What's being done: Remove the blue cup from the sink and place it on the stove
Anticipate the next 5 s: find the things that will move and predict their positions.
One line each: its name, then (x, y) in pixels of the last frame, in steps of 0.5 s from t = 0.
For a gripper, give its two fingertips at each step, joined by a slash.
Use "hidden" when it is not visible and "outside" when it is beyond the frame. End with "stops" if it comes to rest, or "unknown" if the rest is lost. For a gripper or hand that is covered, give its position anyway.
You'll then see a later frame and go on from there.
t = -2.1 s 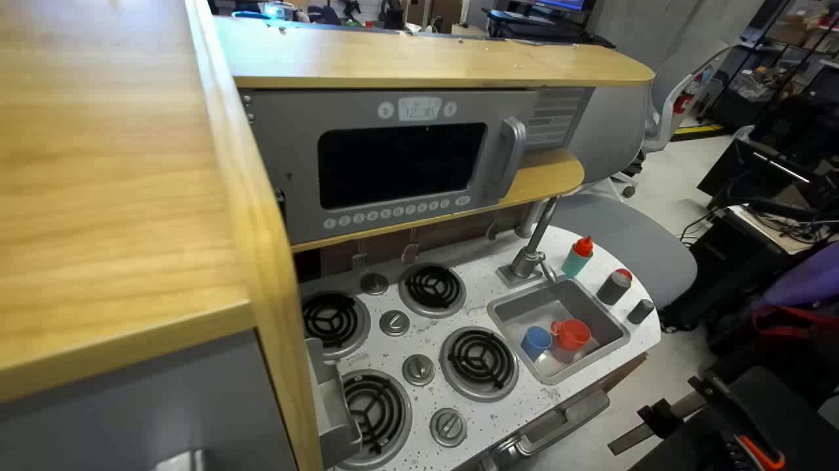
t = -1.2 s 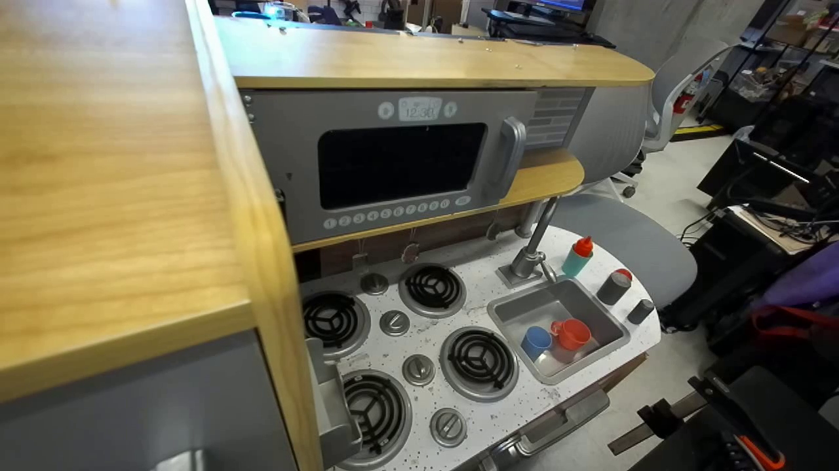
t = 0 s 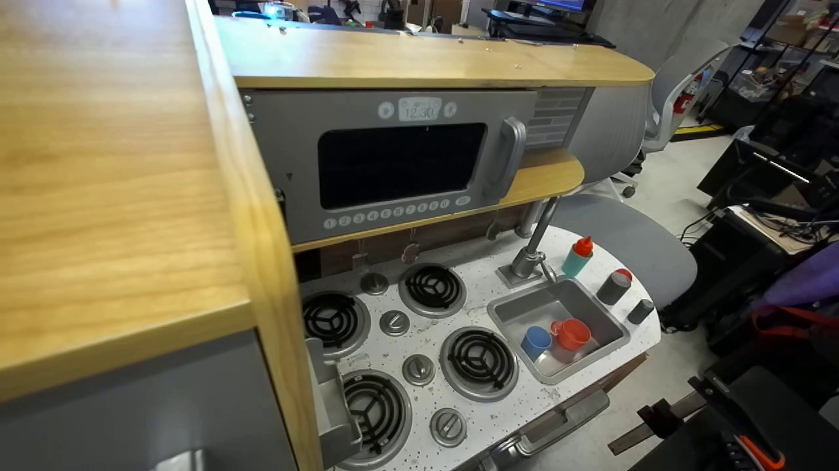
gripper: outside outside/(829, 167) (732, 233)/(687, 256) (677, 259)/(638, 284) (635, 283)/(601, 310) (603, 300)/(571, 325) (587, 302)/(555, 325) (578, 309)/(547, 332) (572, 313)/(542, 336) (567, 321)/(540, 342) (558, 332)/(549, 340)

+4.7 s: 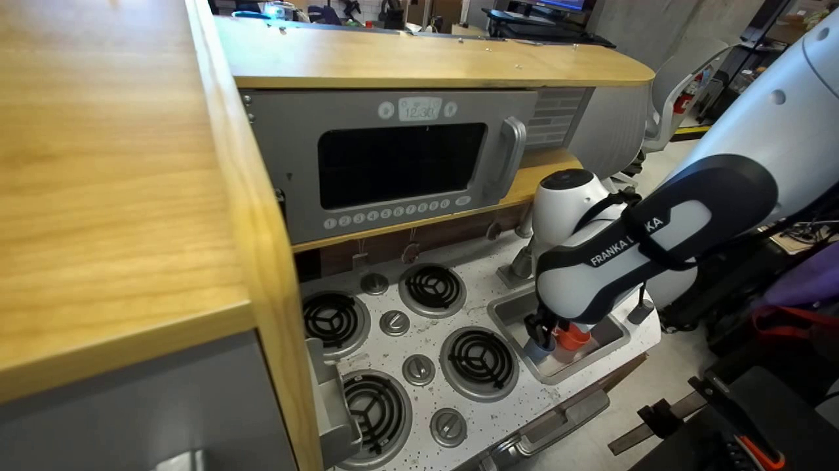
blue cup: (537, 348) (553, 342) (581, 333) (565, 318) (526, 319) (514, 330) (509, 329) (509, 327) (509, 330) (511, 340) (513, 351)
gripper: (562, 327)/(543, 342) (560, 331)/(559, 332) (600, 321)/(600, 322) (587, 300)/(587, 301) (542, 303)/(542, 304) (525, 318)/(525, 319) (525, 311)/(524, 312) (524, 310)/(524, 311) (525, 313)/(525, 314) (528, 321)/(527, 321) (530, 336)/(529, 337)

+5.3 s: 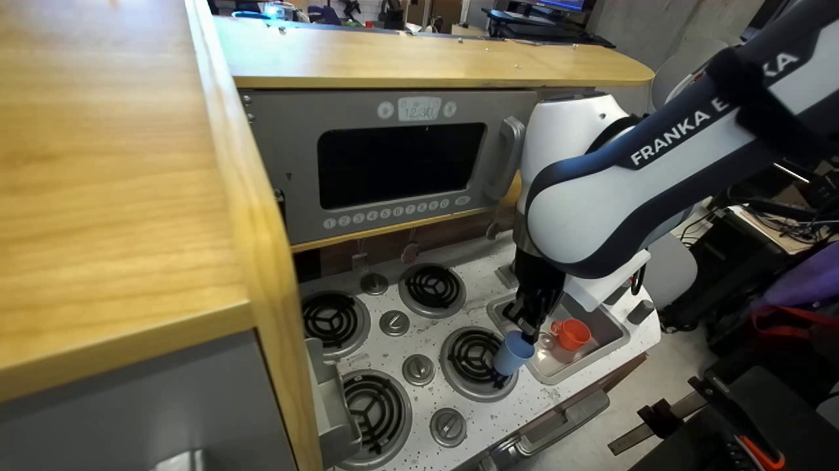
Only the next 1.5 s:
gripper: (529, 336)/(529, 337) (535, 333)/(519, 344) (587, 308)/(546, 319) (700, 281)/(657, 293)

